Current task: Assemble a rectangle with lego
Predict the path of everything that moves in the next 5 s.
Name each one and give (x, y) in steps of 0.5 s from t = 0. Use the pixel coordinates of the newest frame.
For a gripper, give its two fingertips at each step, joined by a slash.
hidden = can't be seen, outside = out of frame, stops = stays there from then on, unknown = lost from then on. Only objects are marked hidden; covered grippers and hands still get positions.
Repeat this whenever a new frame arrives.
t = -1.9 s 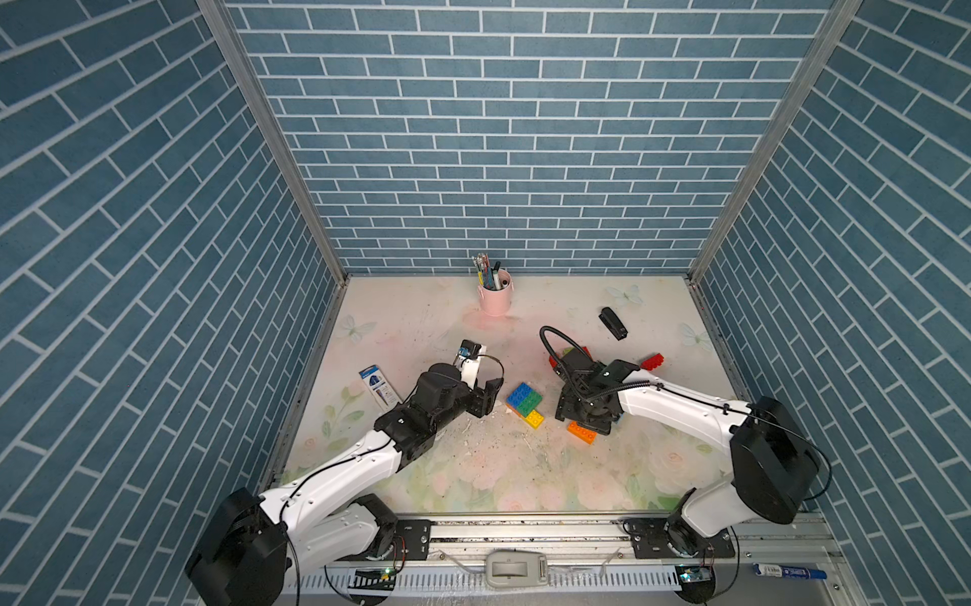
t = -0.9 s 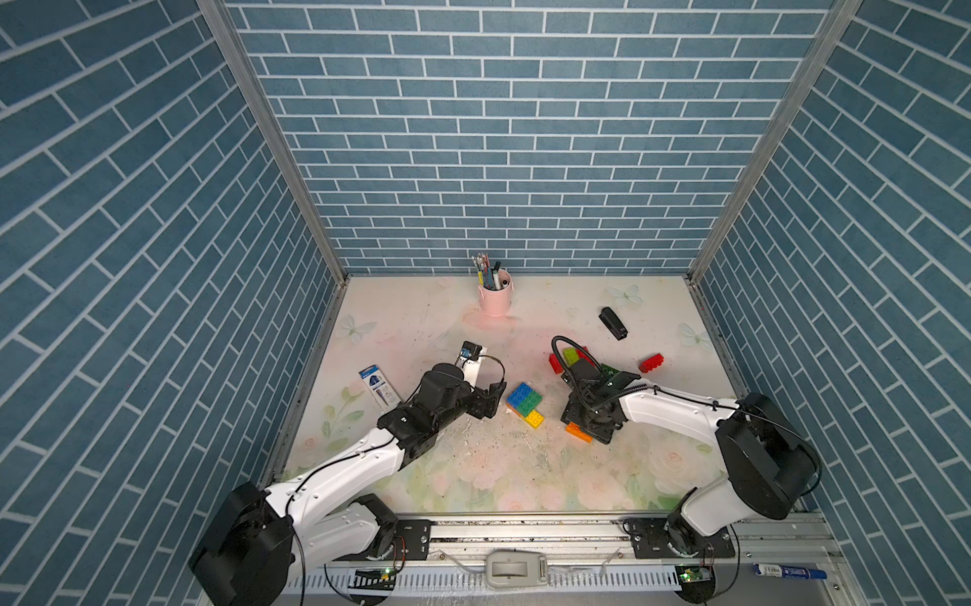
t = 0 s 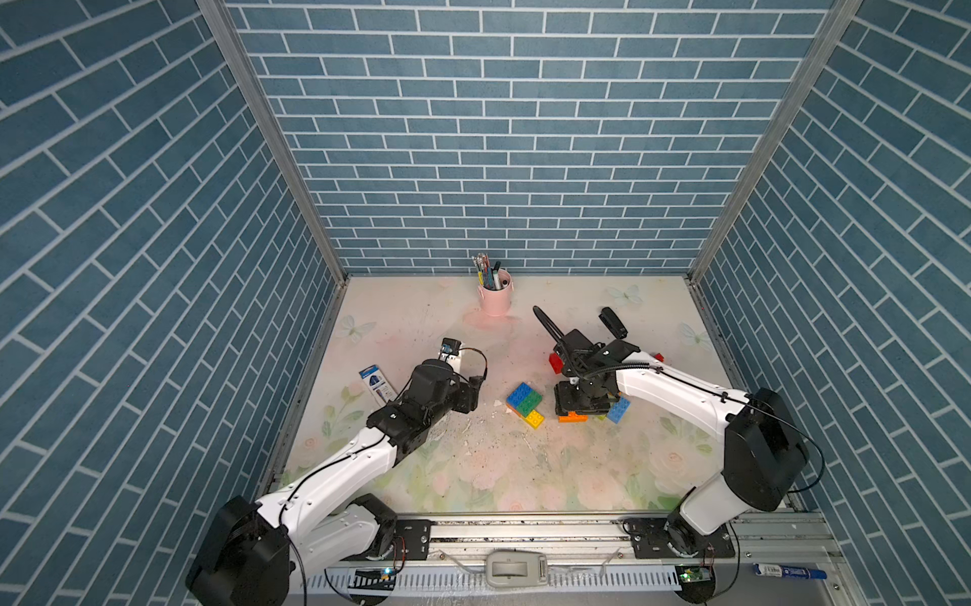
long orange brick: (572, 417) (555, 418) (550, 417) (546, 415) stops
robot's right gripper: (558, 412)/(582, 410) (541, 419)/(561, 408) (532, 418)/(551, 405) stops

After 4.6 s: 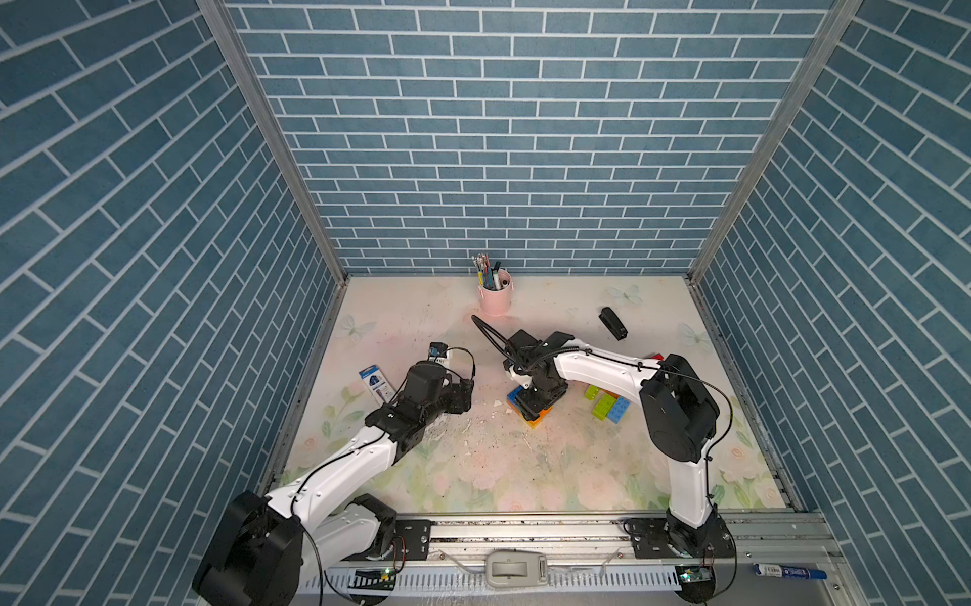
long orange brick: (540, 412) (540, 413) (540, 413) (539, 414) (538, 414) (529, 408) (516, 386) (497, 382) (477, 380) (470, 375) hidden
blue, green and yellow brick assembly: (525, 405) (525, 405) (525, 405) (525, 405) (525, 403) (519, 397) (501, 384) (484, 381) (463, 377) (457, 375) hidden
robot's left gripper: (448, 381)/(473, 383) (447, 380)/(472, 381) (447, 380)/(473, 381) (446, 378)/(473, 380) (448, 376)/(476, 379) (442, 378)/(470, 381) (439, 379)/(467, 382) (434, 380)/(463, 383) (430, 382)/(459, 384) (422, 379)/(456, 381) (448, 355)/(486, 363)
robot's right gripper: (528, 420)/(545, 405) (527, 417)/(545, 402) (527, 422)/(549, 402) (523, 400)/(549, 386) (527, 408)/(550, 421) (511, 402)/(533, 416) (502, 375)/(523, 386) (483, 372)/(503, 383) (460, 374)/(480, 383) (459, 372)/(480, 381) (551, 357)/(571, 358)

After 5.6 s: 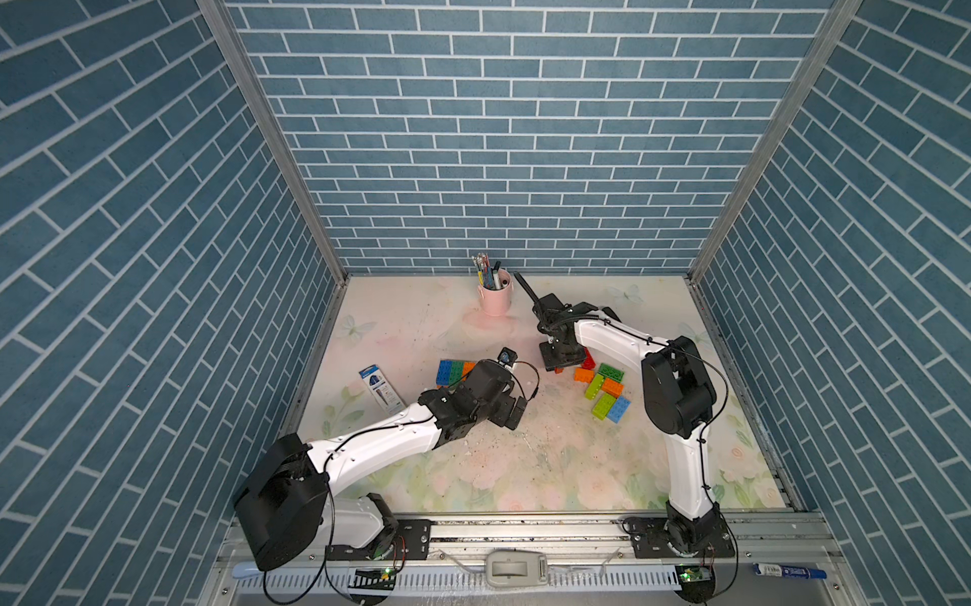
red brick: (557, 362) (556, 375) (552, 408) (543, 416) (537, 420) (537, 420) hidden hidden hidden (545, 417) (552, 411)
robot's left gripper: (489, 384)/(523, 403) (473, 381)/(508, 395) (443, 377)/(479, 382) (429, 386)/(465, 390) (394, 382)/(433, 377) (498, 411)/(535, 424) (519, 415)/(552, 428) (523, 413)/(544, 421) (527, 411)/(544, 420) (540, 404)/(554, 419) (545, 401)/(559, 417)
robot's right gripper: (550, 366)/(567, 361) (555, 372)/(562, 370) (551, 411)/(561, 402) (535, 420)/(546, 408) (529, 415)/(546, 404) (583, 396)/(601, 399) (587, 393)/(604, 398) (584, 392)/(600, 397) (576, 396)/(590, 404) (557, 400)/(569, 409) (546, 404)/(558, 412)

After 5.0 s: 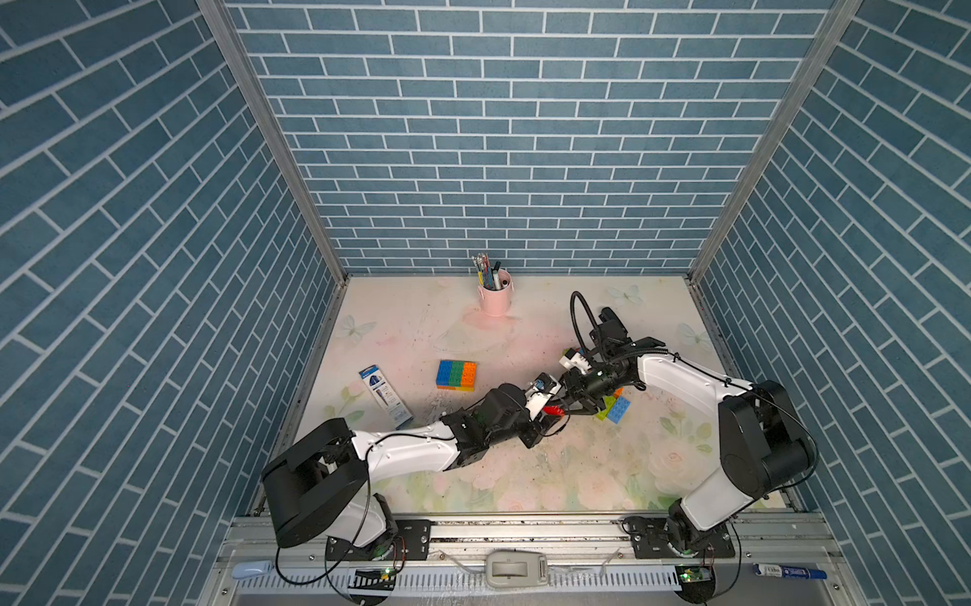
short orange brick: hidden hidden hidden hidden hidden hidden (584, 376) (584, 379) (579, 392) (563, 418) (560, 427)
robot's left gripper: (545, 401)/(559, 417) (542, 403)/(556, 419) (525, 393)/(552, 420) (473, 381)/(508, 398) (459, 381)/(494, 393) (482, 380)/(515, 395) (485, 383)/(518, 398) (486, 383)/(519, 398) (485, 381)/(518, 396) (475, 377)/(508, 390) (475, 381)/(508, 392)
robot's right gripper: (546, 404)/(558, 412) (543, 405)/(551, 409) (539, 402)/(545, 405) (539, 392)/(548, 392) (531, 406)/(548, 398) (575, 371)/(592, 369) (574, 371)/(591, 365) (572, 378)/(589, 372) (574, 379)/(582, 376) (556, 412)/(564, 413) (552, 421)/(561, 423)

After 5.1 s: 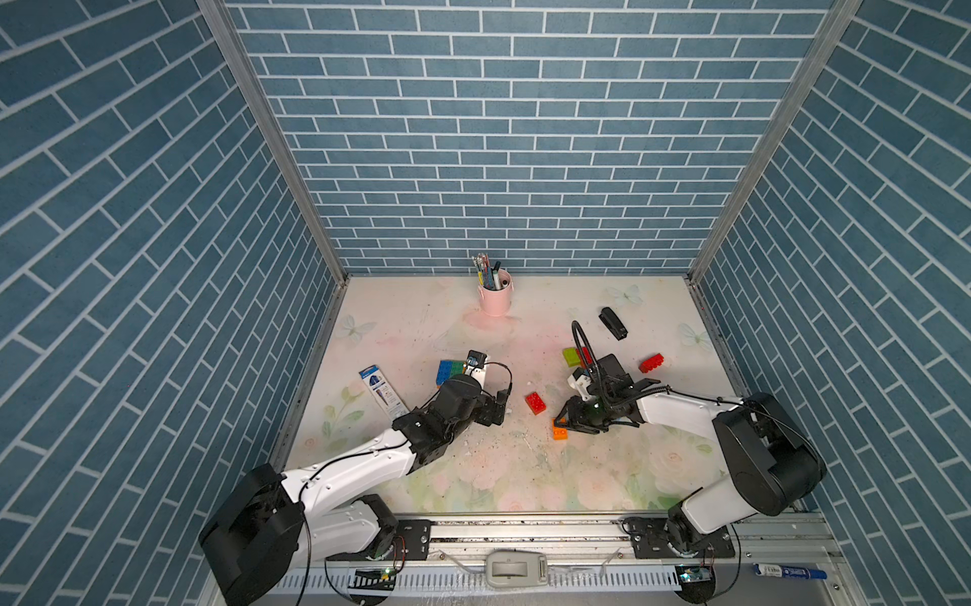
short orange brick: (560, 429) (560, 429) (560, 429) (558, 428) (554, 424) (549, 423) (549, 421) (548, 419) stops
robot's left gripper: (475, 381)/(508, 392) (470, 382)/(503, 391) (436, 381)/(469, 380) (436, 386)/(469, 385) stops
robot's right gripper: (555, 424)/(566, 427) (558, 420)/(579, 422) (555, 429)/(578, 427) (554, 427)/(566, 425) (548, 422)/(558, 418) (542, 421)/(552, 417) (540, 420)/(550, 416) (541, 419)/(550, 414) (543, 416)/(552, 411) stops

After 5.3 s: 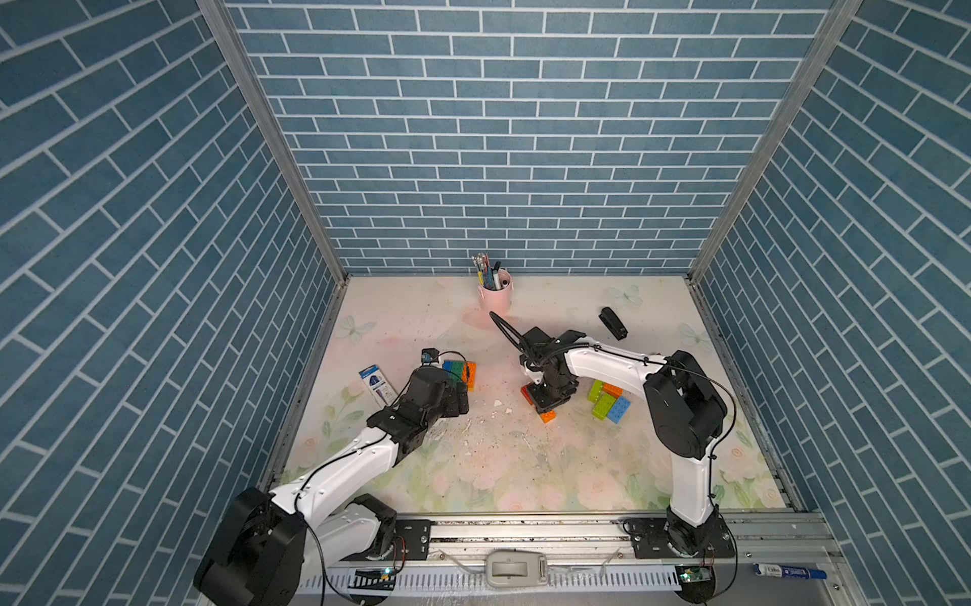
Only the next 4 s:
robot's left gripper: (434, 389)/(466, 388) (434, 389)/(466, 387) (433, 389)/(467, 387) (433, 389)/(467, 388) (433, 389)/(467, 388) (436, 381)/(472, 382) (521, 386)/(553, 407) (516, 388)/(548, 407) (498, 387)/(531, 405)
robot's right gripper: (539, 412)/(548, 407) (538, 409)/(547, 404) (537, 408)/(547, 404) (537, 408)/(546, 403) (531, 411)/(550, 402) (565, 384)/(587, 382) (597, 389)/(614, 392) (587, 380)/(602, 383) (586, 378)/(597, 381)

